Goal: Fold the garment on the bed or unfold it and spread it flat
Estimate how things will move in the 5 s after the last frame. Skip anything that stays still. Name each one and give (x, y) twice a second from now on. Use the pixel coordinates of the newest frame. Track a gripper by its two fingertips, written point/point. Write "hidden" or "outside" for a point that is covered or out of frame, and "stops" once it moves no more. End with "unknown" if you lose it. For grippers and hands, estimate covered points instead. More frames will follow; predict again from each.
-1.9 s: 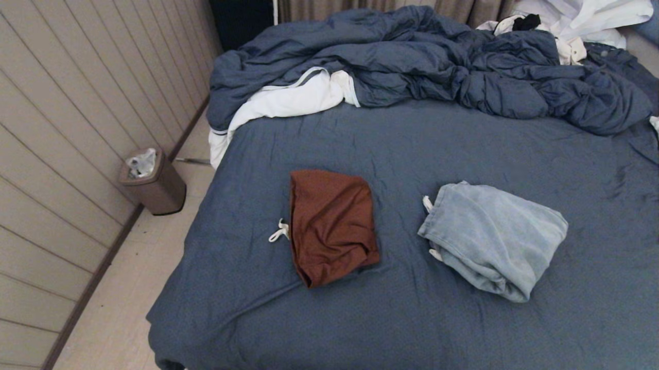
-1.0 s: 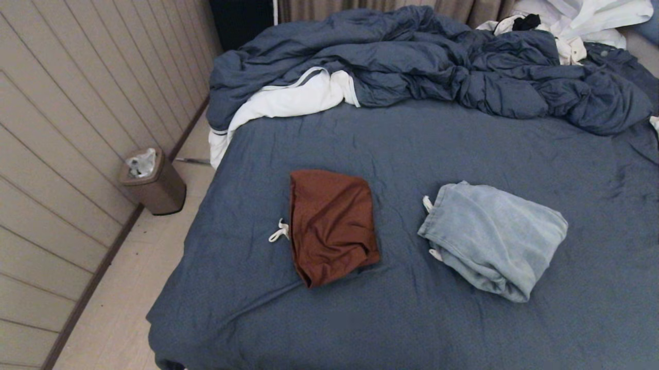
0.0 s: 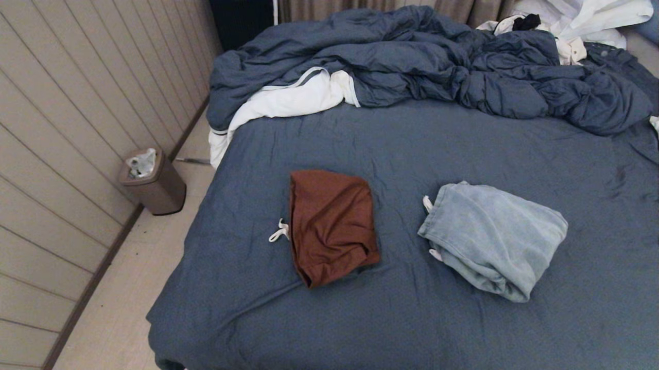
robot's left gripper: outside outside outside outside outside outside outside/(26, 344) (140, 228)/(179, 203) (173, 237)/(208, 214) (175, 243)/(211, 219) (179, 246)/(215, 223)
robot's right gripper: outside outside outside outside outside (470, 191)/(472, 191) (368, 212)/(369, 212) (310, 244)/(326, 238) (287, 245)/(317, 229) (302, 248)/(323, 236) (313, 230)/(315, 229)

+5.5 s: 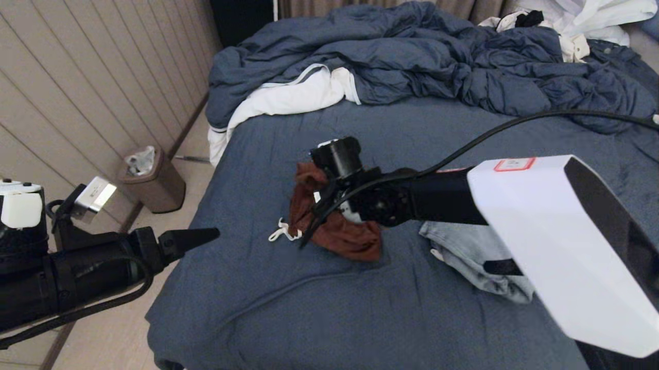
brown drawstring shorts: (335, 213) (354, 210) (373, 207) (382, 213) stops
robot's left gripper: (185, 252)/(222, 229) (189, 255)/(225, 233) (191, 257)/(227, 235) (192, 259)/(229, 237) (193, 259)/(230, 238) (192, 259)/(229, 238) (193, 254)/(229, 233) (199, 259)/(236, 240) (202, 262)/(239, 243) stops
robot's right gripper: (339, 188)/(342, 188) (396, 176)/(398, 175) (451, 187)/(454, 187) (474, 215)/(477, 215) (468, 213)/(488, 214) (460, 177)/(498, 180) (409, 181)/(410, 181) (363, 215)/(365, 214) (380, 219)/(381, 219) (408, 197)/(409, 197) (433, 190)/(434, 190)

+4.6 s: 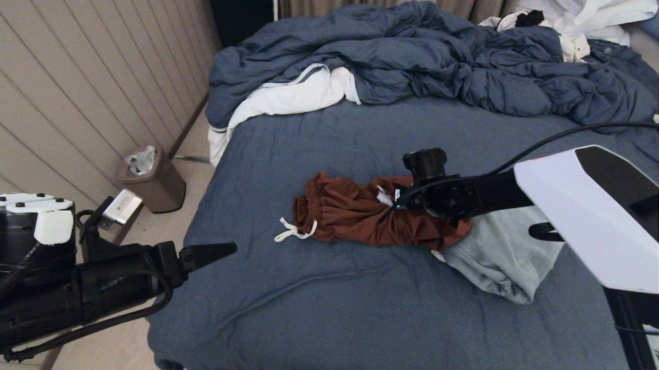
brown drawstring shorts: (385, 213) (387, 212) (391, 210) (395, 208) (395, 208) (395, 208) (395, 208) (395, 208) (394, 209) (394, 210) (372, 222)
robot's left gripper: (203, 262)/(240, 244) (204, 264)/(241, 246) (206, 266)/(243, 249) (207, 266)/(245, 249) (215, 241)/(252, 221) (263, 215)/(303, 202) (288, 204)/(328, 198) (303, 205)/(340, 201) (318, 205)/(335, 203) (333, 210)/(334, 210) (306, 213)/(307, 213)
robot's right gripper: (413, 195)/(415, 195) (441, 189)/(442, 189) (490, 194)/(491, 194) (494, 191)/(496, 191) (471, 163)/(472, 163) (439, 148)/(440, 148) (437, 146)/(438, 146) (435, 149)/(436, 149) (431, 152)/(433, 152) (432, 151)/(434, 151) (436, 145)/(437, 145)

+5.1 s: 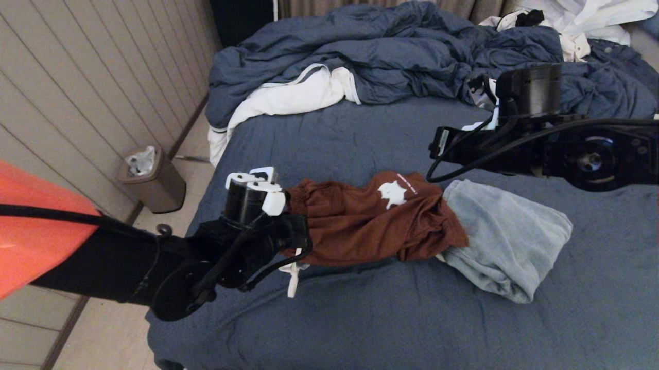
brown drawstring shorts: (369, 224) (340, 249) (338, 253) (337, 255) (336, 255) (336, 255) (333, 249) (329, 245) (324, 243) (324, 249) (325, 250)
robot's left gripper: (298, 217)/(300, 217) (256, 262)/(258, 262) (251, 262)/(278, 262) (258, 254)/(295, 257) (250, 247)/(290, 250) (262, 247)/(284, 249) (270, 231)/(271, 231) (247, 204)/(249, 204) (247, 220)/(249, 220) (252, 238)/(254, 238) (253, 241)/(255, 241)
robot's right gripper: (436, 144)/(438, 144) (436, 144)/(437, 145) (434, 147)/(435, 147) (432, 151)/(433, 151) (429, 154)/(430, 154) (428, 155)/(429, 155) (428, 154)/(429, 154) (423, 158)/(424, 158) (397, 171)/(398, 171) (358, 201)/(379, 199) (345, 198)/(375, 195)

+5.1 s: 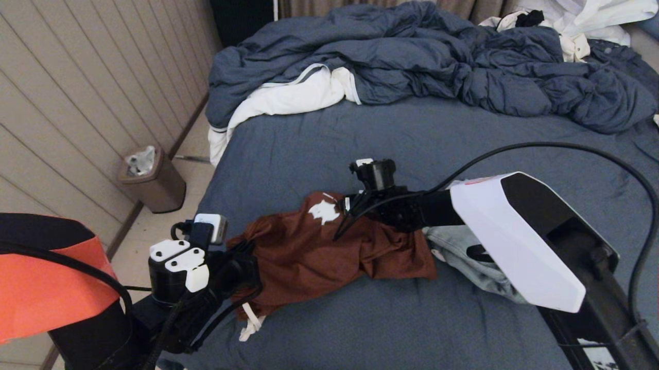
brown drawstring shorts: (325, 250) (326, 251) (327, 250) (325, 242) (288, 257) (250, 271) (218, 257) (195, 221) (209, 192) (259, 187) (298, 199)
robot's left gripper: (253, 242)/(255, 242) (256, 246)/(258, 246) (257, 248)/(259, 249) (248, 230)/(250, 230) (192, 212)/(194, 212) (123, 259)/(125, 260) (60, 224)/(62, 224) outside outside (167, 77)/(169, 76) (252, 102)/(254, 102)
robot's right gripper: (345, 199)/(375, 195) (342, 201)/(363, 197) (354, 194)/(355, 194) (367, 178)/(368, 178) (400, 184)/(401, 184) (421, 213)/(423, 212) (437, 189)/(439, 188) (455, 151)/(457, 151) (452, 134)/(453, 133) (427, 130)/(428, 130) (424, 144)/(425, 144)

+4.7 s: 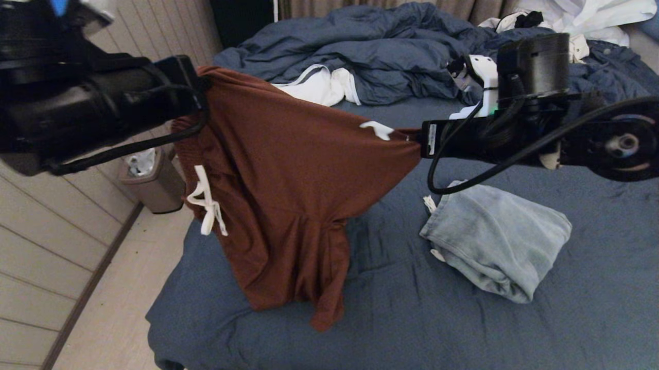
brown drawstring shorts: (284, 188) (304, 205) (311, 215) (312, 223) stops
robot's left gripper: (205, 79)/(208, 79) (263, 112)/(265, 112) (277, 125)/(278, 125) (273, 134)/(284, 133) (261, 130)/(291, 125) (244, 179)/(271, 176) (240, 244)/(241, 244) (249, 255)/(250, 255) (255, 249)/(256, 249) (258, 245)/(258, 245) (251, 249)/(268, 247)
robot's right gripper: (426, 136)/(427, 136) (421, 151)/(422, 151) (431, 153)/(432, 153) (423, 155)/(447, 157) (418, 154)/(452, 156) (396, 184)/(429, 185) (373, 234)/(375, 233) (358, 282)/(360, 281) (354, 303)/(355, 302) (345, 304)/(358, 297) (336, 314)/(365, 296)

